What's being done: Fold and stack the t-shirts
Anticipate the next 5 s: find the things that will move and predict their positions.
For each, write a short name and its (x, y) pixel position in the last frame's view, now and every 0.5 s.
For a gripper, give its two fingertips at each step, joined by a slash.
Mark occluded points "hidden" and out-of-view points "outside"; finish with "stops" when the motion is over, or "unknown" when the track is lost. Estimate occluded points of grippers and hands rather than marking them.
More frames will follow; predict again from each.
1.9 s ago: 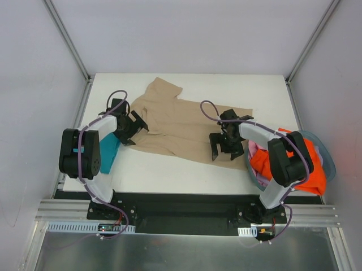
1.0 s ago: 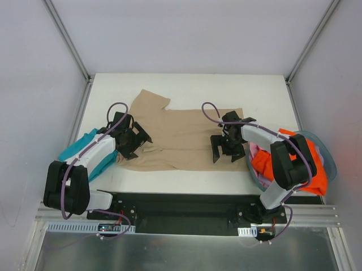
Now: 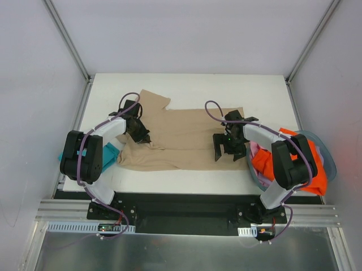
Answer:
robot's left gripper: (150, 141)/(151, 141) (155, 137)/(155, 137) (159, 132)/(160, 131) (156, 125)/(169, 119) (144, 102)/(161, 94) (138, 71)/(154, 66) (139, 82)/(155, 78) (138, 89)/(151, 86) (139, 95)/(150, 92) (140, 96)/(147, 95) (145, 96)/(145, 96)
robot's right gripper: (216, 160)/(234, 159) (216, 160)/(234, 159) (217, 159)/(234, 159) (217, 153)/(235, 153) (213, 139)/(230, 139) (222, 113)/(239, 117) (223, 115)/(240, 119) (223, 122)/(241, 126) (224, 125)/(241, 129) stops

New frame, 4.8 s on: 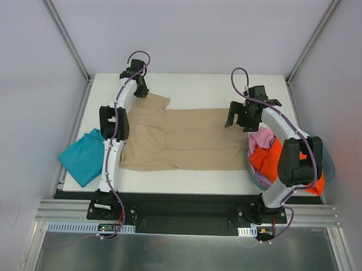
tan t-shirt: (180, 137) (180, 137) (180, 137) (180, 137) (180, 137) (180, 137) (180, 138) (181, 139) (182, 143) (183, 146) (184, 147)
robot's left gripper: (143, 97)/(145, 96) (145, 96)/(145, 96) (145, 91)/(145, 91) (146, 94)/(147, 94) (147, 94)/(147, 94) (147, 94)/(147, 94) (148, 98)/(149, 98) (142, 107)/(143, 107) (137, 117)/(138, 117) (133, 127)/(133, 127) (131, 149)/(135, 148)
robot's right gripper: (226, 126)/(243, 130) (228, 116)/(245, 120) (231, 100)/(247, 104) (231, 106)/(246, 110) (232, 106)/(245, 110) (239, 108)/(240, 109) (235, 110)/(236, 110) (238, 114)/(238, 114) (245, 117)/(245, 117) (247, 119)/(248, 119) (248, 122)/(249, 122)

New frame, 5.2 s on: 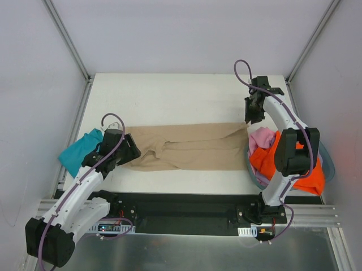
tan t-shirt: (184, 147) (184, 147) (185, 147) (187, 141) (190, 125) (189, 131) stops
robot's left gripper: (128, 156)/(140, 152) (134, 144)/(152, 137) (143, 155)/(160, 148) (143, 146)/(158, 137) (148, 108)/(159, 98) (159, 96)/(167, 85) (177, 87)/(184, 76) (167, 69)/(177, 60) (160, 147)/(173, 140) (156, 156)/(170, 149) (156, 156)/(169, 149)
robot's right gripper: (247, 122)/(252, 123) (237, 123)/(255, 124) (218, 124)/(235, 125) (215, 130)/(232, 130) (209, 136)/(225, 137) (192, 170)/(208, 166) (182, 161)/(197, 155) (197, 155)/(214, 149) (199, 165)/(207, 162) (201, 170)/(205, 169) (203, 170)/(206, 169)

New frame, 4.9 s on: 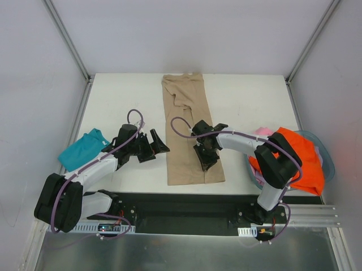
robot's left gripper: (156, 156)/(169, 149) (155, 158)/(169, 151) (155, 158)/(168, 151) (159, 165)/(173, 159) (162, 169)/(176, 164) (164, 170)/(179, 164) (165, 171)/(179, 165) (164, 171)/(179, 165) (159, 175)/(174, 170) (163, 180)/(170, 178) (165, 182)/(166, 182)
robot's right gripper: (203, 170)/(206, 169) (205, 170)/(207, 169) (207, 168)/(207, 168) (203, 168)/(203, 168) (199, 168)/(199, 168) (193, 173)/(193, 173) (187, 173)/(187, 173) (181, 177)/(193, 173) (192, 166)/(209, 158) (203, 183)/(218, 180) (206, 187)/(210, 186)

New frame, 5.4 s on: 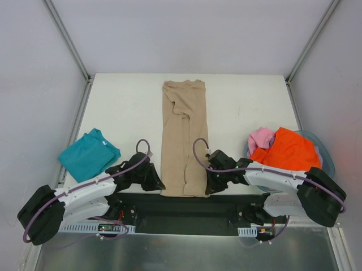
tan t-shirt: (184, 139) (184, 132) (184, 123) (184, 118) (185, 117) (185, 117) (185, 117) (185, 117) (185, 117) (185, 117) (185, 121)
robot's left gripper: (164, 187)/(165, 187) (169, 170)/(170, 170) (169, 135)/(169, 135) (169, 121)/(170, 121) (165, 124)/(173, 118) (152, 132)/(165, 122) (151, 150)/(164, 140) (148, 157)/(161, 146) (151, 147)/(165, 137) (162, 145)/(166, 142) (166, 146)/(167, 146)
robot's right gripper: (206, 193)/(207, 193) (204, 171)/(204, 171) (204, 135)/(205, 135) (203, 121)/(204, 121) (200, 120)/(208, 121) (196, 128)/(211, 128) (182, 134)/(197, 134) (159, 110)/(173, 113) (192, 119)/(208, 121) (207, 146)/(215, 148) (207, 151)/(207, 151)

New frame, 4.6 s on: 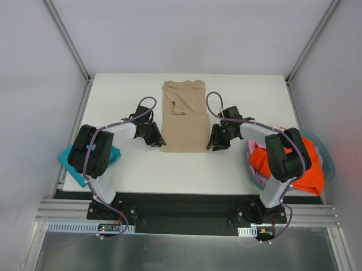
tan t-shirt: (185, 117) (186, 123) (184, 148) stops
robot's left gripper: (164, 145)/(166, 143) (166, 152)/(167, 152) (161, 180)/(163, 178) (149, 146)/(166, 137) (159, 123)/(164, 120) (163, 121)/(167, 119) (165, 121)/(168, 120) (167, 118)/(167, 118) (165, 115)/(166, 115) (164, 120)/(168, 117) (165, 122)/(167, 121)
robot's right gripper: (207, 148)/(212, 149) (207, 157)/(207, 157) (211, 183)/(213, 184) (207, 151)/(225, 151) (211, 141)/(228, 141) (213, 141)/(230, 142) stops

